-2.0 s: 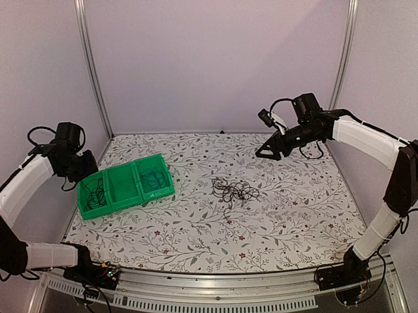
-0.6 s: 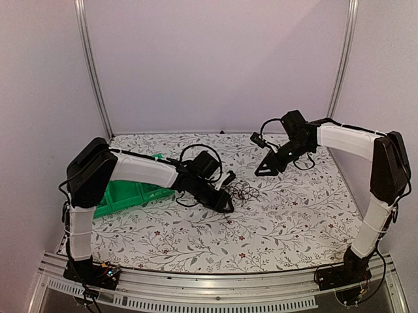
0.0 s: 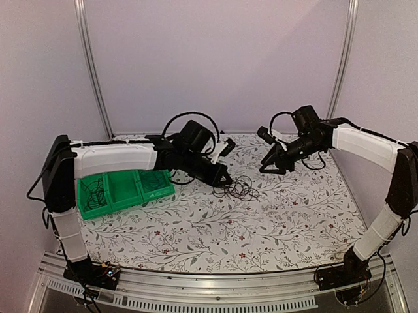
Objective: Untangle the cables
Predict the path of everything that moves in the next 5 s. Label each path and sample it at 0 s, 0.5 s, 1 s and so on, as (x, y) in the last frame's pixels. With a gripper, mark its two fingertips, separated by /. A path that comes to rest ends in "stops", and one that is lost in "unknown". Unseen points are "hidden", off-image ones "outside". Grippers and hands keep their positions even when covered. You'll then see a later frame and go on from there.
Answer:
short black cable: (233, 189) (236, 166) (239, 139) (239, 121) (212, 110) (145, 101) (151, 132) (134, 152) (125, 167) (123, 176) (124, 184)
robot's left gripper: (231, 183)/(231, 183) (243, 107)/(243, 107) (241, 62)/(242, 62) (229, 54)/(229, 54) (199, 37)/(199, 37) (152, 29)/(152, 29) (132, 68)/(132, 68) (122, 102)/(122, 102) (120, 133)/(120, 133) (103, 147)/(103, 147) (125, 162)/(125, 162)
robot's right gripper: (260, 171)/(262, 163) (243, 151)/(245, 136) (234, 146)/(236, 141) (240, 152)/(240, 152) (255, 160)/(256, 158) (259, 166)/(261, 164) (266, 166)/(270, 160) (268, 170)/(272, 165) (269, 175)/(273, 170) stops

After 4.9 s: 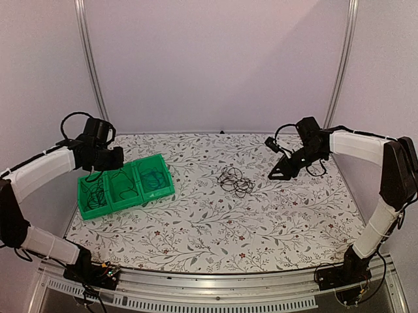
long black cable: (235, 181) (235, 181) (235, 181) (235, 181) (235, 181) (235, 181) (235, 181) (235, 181) (237, 174) (245, 148) (245, 136)
long black cable: (236, 183) (236, 183) (236, 183) (236, 183) (236, 183) (236, 183) (236, 183) (236, 183) (238, 180) (244, 170) (242, 178)
robot's left gripper: (120, 162)/(120, 162) (126, 173)/(127, 173) (126, 184)/(126, 184) (116, 170)/(126, 169) (151, 128)/(161, 128) (190, 147)/(199, 148) (191, 146)/(200, 147) (191, 147)/(200, 148) (197, 147)/(205, 149) (225, 134)/(235, 143) (246, 152)/(251, 157)
robot's right gripper: (270, 177)/(274, 172) (272, 181)/(276, 175) (272, 179)/(277, 173) (266, 163)/(270, 157) (254, 170)/(257, 167) (255, 181)/(256, 176) (251, 182)/(252, 175) (252, 186)/(252, 183) (249, 171)/(249, 171) (247, 95)/(247, 95) (245, 92)/(245, 92)

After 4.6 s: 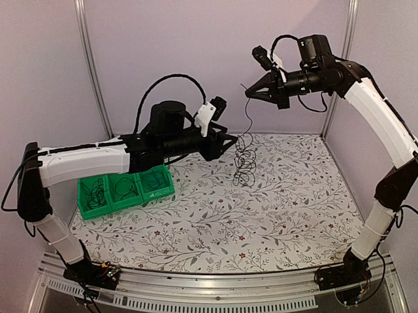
long black cable: (246, 145) (244, 135) (243, 125) (242, 117) (241, 117) (238, 119) (245, 145) (246, 166) (242, 180) (238, 171) (241, 164)
long black cable: (244, 169) (242, 179) (240, 189) (237, 197) (236, 197) (234, 197) (230, 195) (228, 194) (228, 193) (230, 192) (231, 191)
robot's left gripper: (227, 131)/(237, 140) (247, 156)/(252, 161) (238, 184)/(243, 189) (229, 173)/(233, 176) (216, 184)/(217, 184) (195, 175)/(195, 175) (206, 152)/(206, 152) (222, 160)/(223, 160) (232, 151)/(232, 151) (234, 144)/(234, 144) (229, 144)/(237, 152)
robot's right gripper: (247, 95)/(247, 94) (246, 87)/(246, 87) (269, 22)/(269, 22) (272, 15)/(272, 15) (282, 6)/(282, 6) (309, 22)/(309, 22) (312, 104)/(312, 104) (302, 141)/(312, 135) (259, 158)/(260, 142) (243, 143)/(244, 134) (241, 133)/(241, 133)

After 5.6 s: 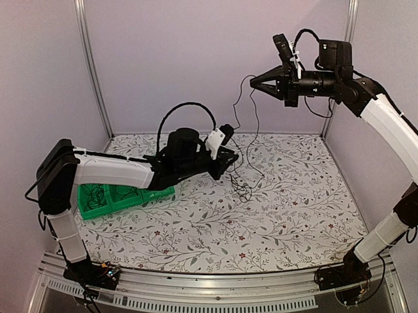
long black cable: (246, 129) (248, 128) (248, 123) (237, 111) (228, 117) (224, 147) (215, 152) (214, 144) (160, 130) (128, 145) (120, 171)
long black cable: (242, 189) (239, 196) (237, 200) stops
robot's left gripper: (233, 153)/(237, 157) (237, 158)/(243, 163) (233, 166)/(233, 166) (199, 163)/(199, 163) (167, 142)/(179, 143) (184, 110)/(196, 116) (208, 108)/(214, 113) (204, 106)/(204, 106) (150, 79)/(150, 79) (112, 95)/(112, 95) (109, 143)/(109, 143)
robot's right gripper: (251, 84)/(251, 84) (255, 73)/(255, 73) (256, 71)/(256, 71) (258, 43)/(258, 42) (238, 61)/(238, 60) (219, 88)/(219, 88) (215, 99)/(215, 99) (214, 103)/(216, 95) (241, 120)/(245, 107) (243, 134)/(248, 121) (247, 140)/(252, 126)

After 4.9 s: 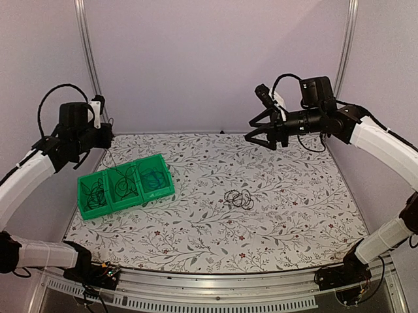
long black cable: (120, 167) (121, 180) (122, 186) stops
long black cable: (238, 200) (238, 200) (238, 200) (238, 200) (238, 200) (238, 198) (238, 197) (238, 196) (238, 196) (237, 196) (217, 169)
robot's left gripper: (108, 130)/(108, 130) (119, 154)/(119, 154) (129, 173)/(129, 173) (131, 178)/(131, 178) (116, 159)/(127, 156) (173, 134)/(185, 134) (211, 165)/(221, 166) (230, 185)/(237, 187) (230, 187)/(235, 189) (227, 188)/(227, 188) (157, 124)/(157, 124)
robot's right gripper: (246, 138)/(251, 124) (248, 143)/(253, 130) (249, 150)/(253, 136) (252, 154)/(257, 139) (253, 182)/(257, 173) (253, 200)/(255, 193) (250, 198)/(250, 197) (251, 193)/(251, 193) (251, 193)/(251, 193) (252, 193)/(252, 193) (272, 192)/(272, 192)

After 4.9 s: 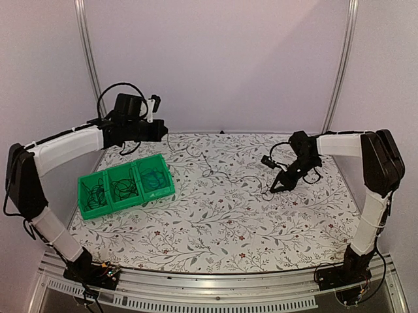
long black cable: (219, 171) (204, 154) (231, 158) (321, 180) (301, 173) (269, 167) (252, 172) (249, 188) (249, 188) (248, 188) (228, 176)
robot's left gripper: (168, 132)/(168, 132) (103, 100)/(103, 100) (68, 97)/(68, 97) (69, 87)/(73, 86) (189, 119)/(201, 127) (239, 127)/(249, 136) (240, 130)/(240, 130) (198, 97)/(207, 101) (211, 143)/(220, 146) (212, 155)/(221, 157) (218, 154)/(228, 162)
robot's right gripper: (271, 191)/(271, 191) (289, 187)/(289, 187) (319, 178)/(319, 178) (323, 176)/(324, 176) (281, 138)/(281, 138) (264, 124)/(264, 124) (262, 125)/(263, 121) (260, 148)/(262, 143) (266, 182)/(273, 175) (261, 180)/(262, 180) (238, 151)/(238, 150)

